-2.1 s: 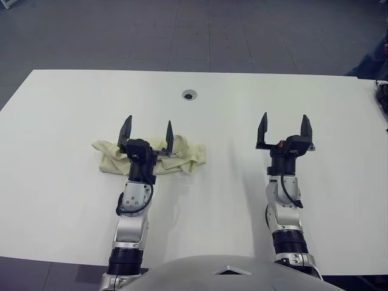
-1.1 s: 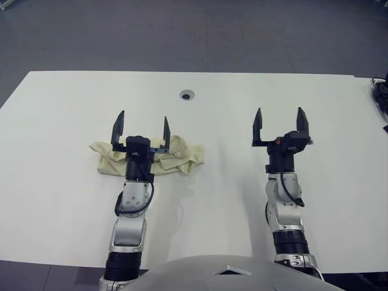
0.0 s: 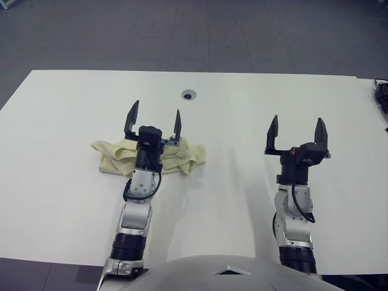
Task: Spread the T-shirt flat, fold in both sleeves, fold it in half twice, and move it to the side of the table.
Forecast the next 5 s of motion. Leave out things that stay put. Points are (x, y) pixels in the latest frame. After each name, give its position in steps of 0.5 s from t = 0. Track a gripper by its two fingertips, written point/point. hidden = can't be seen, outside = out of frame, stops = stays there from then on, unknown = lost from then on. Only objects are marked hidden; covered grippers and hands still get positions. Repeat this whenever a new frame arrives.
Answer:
left gripper: (138, 100)/(178, 109) (128, 104)/(170, 111) (118, 107)/(162, 112) (109, 108)/(155, 112) (91, 111)/(138, 112) (72, 114)/(122, 111) (58, 117)/(108, 111) (57, 120)/(108, 114) (57, 122)/(107, 116) (58, 123)/(108, 117) (54, 121)/(105, 115)
right gripper: (276, 115)/(319, 118) (262, 113)/(303, 113) (248, 112)/(286, 108) (235, 115)/(271, 107) (212, 127)/(239, 112) (188, 140)/(208, 117) (169, 150)/(181, 122) (166, 148)/(174, 128) (164, 146)/(166, 133) (173, 149)/(174, 144) (176, 129)/(177, 127)

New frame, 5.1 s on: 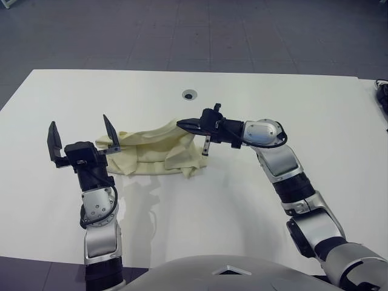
pale yellow T-shirt: (155, 152) (160, 157) (161, 158) (161, 158) (163, 157) (181, 125) (212, 56) (227, 70) (214, 130) (211, 130) (223, 90)
left gripper: (53, 121)/(104, 114) (85, 116)/(124, 131) (129, 134)/(141, 163) (133, 136)/(139, 154) (134, 139)/(135, 148) (142, 83)/(141, 89) (147, 2)/(147, 8) (169, 79)/(167, 86) (171, 136)/(167, 143) (168, 125)/(164, 133) (161, 45)/(159, 54)
right gripper: (176, 124)/(177, 122) (182, 140)/(183, 138) (183, 147)/(184, 144) (186, 146)/(187, 143) (190, 141)/(191, 139) (223, 85)/(225, 82) (267, 11)/(269, 6) (268, 45)/(270, 41) (252, 126)/(253, 123) (258, 127)/(259, 123) (284, 37)/(287, 33)

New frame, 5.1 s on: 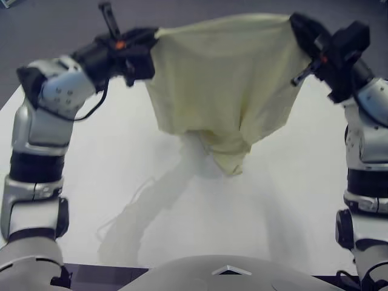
pale yellow T-shirt: (226, 82) (232, 48) (236, 45) (223, 141) (209, 183) (207, 197) (207, 198) (207, 198) (210, 194) (217, 186) (215, 193)
left gripper: (159, 28)/(158, 38) outside outside (171, 155)/(168, 161) (170, 223)/(166, 229) (165, 250)/(164, 259) (170, 158)/(173, 180) (181, 115)/(180, 145) (186, 112)/(181, 144) (180, 111)/(178, 145) (179, 127)/(175, 162)
right gripper: (290, 19)/(293, 15) outside outside (266, 130)/(267, 126) (247, 216)/(247, 210) (251, 236)/(248, 217) (244, 173)/(253, 144) (235, 140)/(243, 110) (239, 132)/(242, 103) (257, 124)/(259, 94) (261, 108)/(273, 76)

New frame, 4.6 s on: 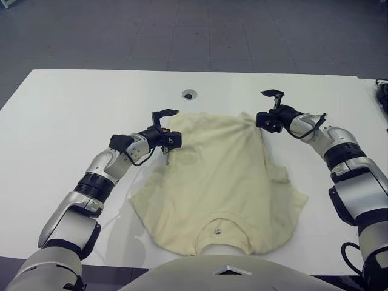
pale yellow T-shirt: (218, 186) (214, 195) (213, 194) (218, 194) (222, 195) (225, 195) (225, 195) (225, 194) (224, 191) (217, 183) (217, 182)
left gripper: (179, 111)/(178, 145) (179, 131)/(174, 166) (167, 125)/(164, 158) (171, 123)/(167, 157) (175, 121)/(171, 155) (178, 119)/(174, 154) (179, 119)/(176, 154) (181, 119)/(177, 154) (177, 109)/(177, 143) (173, 92)/(175, 124) (160, 82)/(168, 111)
right gripper: (258, 123)/(261, 92) (261, 104)/(276, 72) (238, 141)/(243, 112) (244, 134)/(252, 104) (251, 126)/(262, 96) (253, 118)/(265, 87) (243, 121)/(249, 92) (250, 119)/(259, 89) (255, 84)/(279, 54) (243, 95)/(267, 62) (238, 134)/(254, 105)

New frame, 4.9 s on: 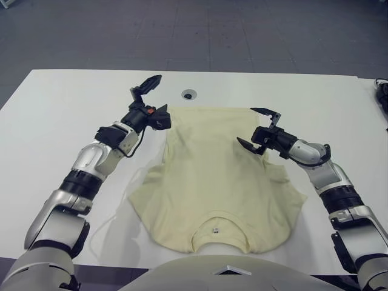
pale yellow T-shirt: (216, 182) (221, 183) (224, 183) (224, 183) (224, 183) (224, 183) (225, 183) (228, 183) stops
left gripper: (161, 75)/(167, 104) (157, 112)/(174, 140) (144, 149)/(176, 164) (139, 188)/(147, 187) (140, 196)/(142, 191) (137, 193)/(139, 190) (140, 186)/(143, 184) (176, 193)/(178, 193) (202, 205)/(205, 207) (202, 202)/(209, 210) (156, 155)/(178, 164)
right gripper: (236, 138)/(250, 109) (243, 121)/(270, 91) (267, 93)/(314, 64) (296, 82)/(350, 63) (300, 84)/(352, 68) (299, 86)/(350, 70) (295, 88)/(345, 72) (293, 90)/(343, 74) (293, 92)/(342, 76) (294, 93)/(343, 78) (309, 146)/(331, 131)

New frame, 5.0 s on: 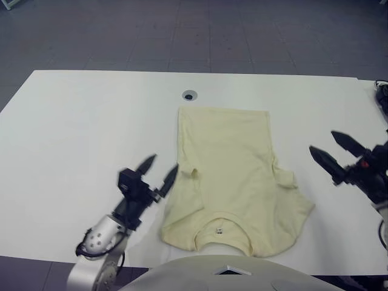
pale yellow T-shirt: (230, 183) (230, 183) (230, 183) (230, 183) (229, 183) (226, 183) (223, 182) stops
left gripper: (156, 155)/(178, 164) (130, 146)/(160, 152) (104, 138)/(142, 141) (107, 141)/(144, 143) (111, 144)/(147, 145) (117, 145)/(152, 149) (121, 147)/(155, 152) (121, 137)/(154, 160) (152, 177)/(159, 201) (176, 211)/(163, 233) (172, 214)/(163, 230)
right gripper: (309, 146)/(331, 131) (308, 179)/(322, 165) (306, 212)/(313, 198) (307, 208)/(312, 200) (302, 202)/(306, 199) (273, 196)/(276, 193) (252, 199)/(252, 193) (267, 187)/(274, 168) (274, 220)/(271, 196) (279, 245)/(268, 219) (277, 244)/(267, 226)

